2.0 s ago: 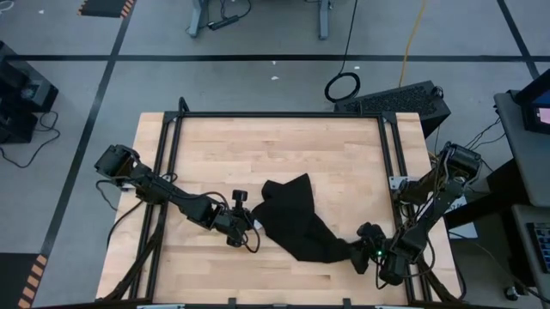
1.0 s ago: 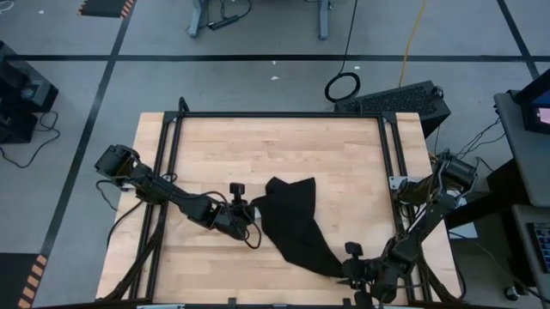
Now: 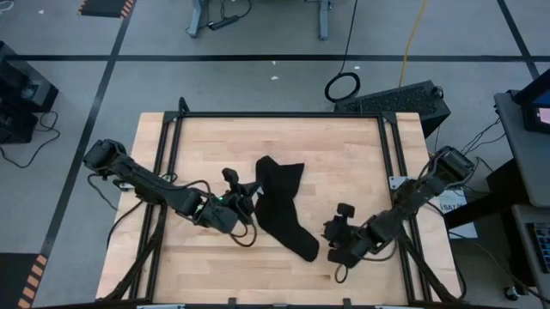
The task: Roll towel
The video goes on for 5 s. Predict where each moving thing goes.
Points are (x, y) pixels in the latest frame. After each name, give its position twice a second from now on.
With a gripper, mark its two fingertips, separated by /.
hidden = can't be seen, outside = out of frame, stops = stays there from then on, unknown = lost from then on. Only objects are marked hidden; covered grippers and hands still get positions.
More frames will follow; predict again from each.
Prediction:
black towel: (283, 207) (283, 207) (283, 207) (283, 207) (282, 207) (284, 207) (282, 193) (305, 158) (303, 133) (290, 169) (291, 202)
robot's left gripper: (260, 183)/(260, 183) (259, 184)/(259, 184) (260, 185)/(260, 185) (260, 185)/(260, 185) (260, 185)/(260, 185) (259, 182)/(259, 182) (257, 170)/(257, 170) (240, 97)/(240, 97) (238, 108)/(238, 108) (233, 181)/(233, 181) (229, 222)/(229, 222)
robot's right gripper: (322, 234)/(324, 225) (321, 249)/(321, 239) (320, 250)/(318, 237) (318, 252)/(316, 243) (313, 252)/(313, 252) (323, 241)/(323, 241) (330, 184)/(330, 184) (347, 113)/(347, 112) (354, 120)/(354, 120) (335, 187)/(335, 187) (339, 228)/(339, 228)

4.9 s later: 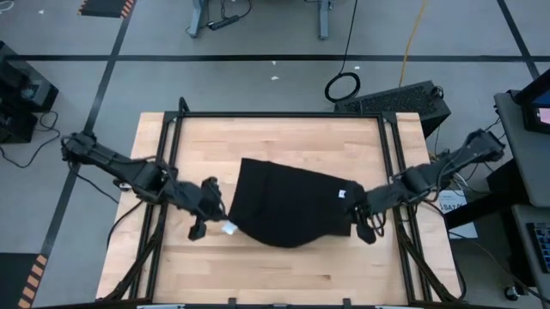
robot's left gripper: (228, 218)/(228, 218) (243, 201)/(243, 201) (247, 171)/(247, 171) (252, 165)/(252, 165) (253, 160)/(253, 161) (238, 162)/(243, 169) (245, 180)/(249, 188) (251, 146)/(255, 152) (250, 153)/(255, 160) (249, 156)/(255, 163) (253, 158)/(254, 161)
robot's right gripper: (336, 223)/(336, 223) (350, 222)/(350, 222) (355, 198)/(355, 198) (358, 191)/(358, 191) stops

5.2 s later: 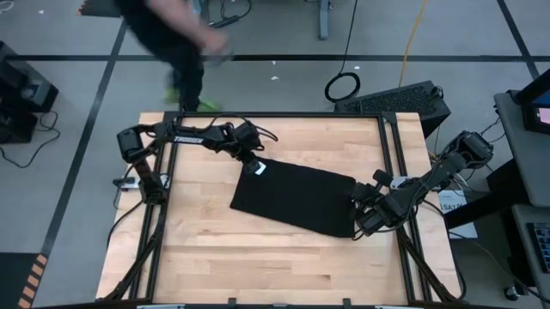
black towel: (297, 197) (294, 195) (292, 193) (293, 191) (292, 190) (288, 191) (288, 191) (289, 195) (290, 199) (296, 205) (302, 210)
robot's left gripper: (254, 159)/(254, 159) (244, 153)/(244, 153) (242, 166)/(242, 167) (233, 169)/(233, 169) (238, 155)/(238, 155) (239, 150)/(240, 152) (237, 155)/(242, 163) (233, 177)/(237, 182) (235, 207)/(238, 213) (231, 179)/(236, 185) (235, 182)/(239, 188)
robot's right gripper: (357, 188)/(357, 188) (356, 186)/(356, 186) (356, 189)/(356, 189) (362, 183)/(362, 183) (362, 176)/(362, 176) (362, 179)/(362, 179) (347, 189)/(347, 189) (331, 191)/(331, 191) (309, 202)/(309, 202) (307, 212)/(307, 212) (311, 214)/(311, 214)

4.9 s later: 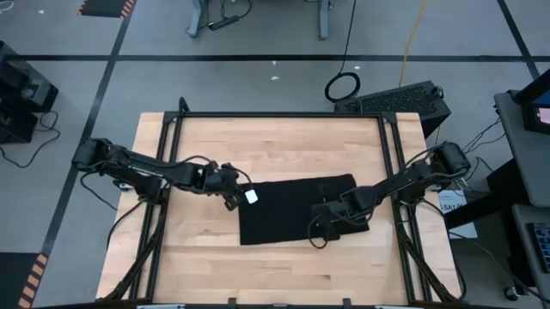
robot's left gripper: (233, 182)/(237, 188) (235, 181)/(241, 189) (236, 188)/(240, 193) (238, 190)/(239, 191) (237, 190)/(238, 192) (236, 190)/(237, 192) (244, 185)/(244, 185) (245, 174)/(245, 174) (245, 166)/(247, 170) (258, 183)/(259, 193) (236, 200)/(238, 206)
robot's right gripper: (313, 215)/(313, 215) (311, 212)/(311, 212) (310, 210)/(310, 210) (306, 209)/(306, 209) (304, 211)/(304, 211) (304, 211)/(304, 211) (304, 211)/(304, 211) (302, 220)/(302, 220) (300, 223)/(300, 223) (305, 217)/(305, 217) (348, 213)/(348, 213)

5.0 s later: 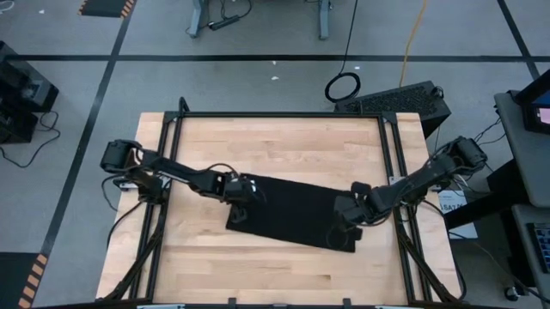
black towel: (294, 212) (285, 218) (285, 218) (287, 219) (288, 220) (288, 220) (288, 220) (283, 214) (284, 199) (291, 187) (291, 186)
robot's left gripper: (238, 199)/(240, 205) (251, 212)/(252, 220) (240, 202)/(241, 209) (251, 225)/(250, 233) (271, 209)/(270, 216) (273, 192)/(273, 200) (271, 191)/(271, 199) (271, 188)/(272, 196) (270, 180)/(272, 189) (257, 176)/(259, 184) (253, 204)/(254, 208)
robot's right gripper: (347, 212)/(347, 212) (335, 214)/(335, 214) (338, 201)/(338, 201) (325, 170)/(325, 170) (317, 178)/(317, 178) (349, 211)/(353, 207) (348, 213)/(353, 208) (342, 193)/(342, 192) (323, 155)/(323, 155) (326, 141)/(329, 136) (322, 160)/(327, 154)

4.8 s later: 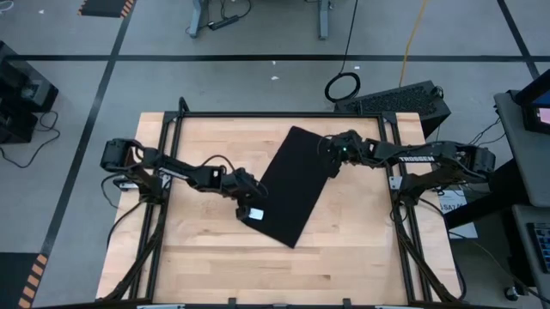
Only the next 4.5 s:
black towel: (292, 185) (289, 189) (287, 194) (288, 200) (289, 205) stops
robot's left gripper: (255, 195)/(255, 200) (264, 231)/(263, 236) (275, 191)/(275, 196) (261, 191)/(262, 195) (272, 209)/(273, 213) (264, 241)/(263, 249) (254, 252)/(250, 270) (250, 261)/(246, 281) (253, 262)/(248, 286) (254, 260)/(249, 283)
robot's right gripper: (324, 155)/(330, 148) (323, 163)/(325, 161) (311, 158)/(311, 158) (303, 187)/(303, 186) (315, 239)/(314, 236) (319, 268)/(315, 255) (311, 279)/(307, 265) (310, 278)/(306, 258) stops

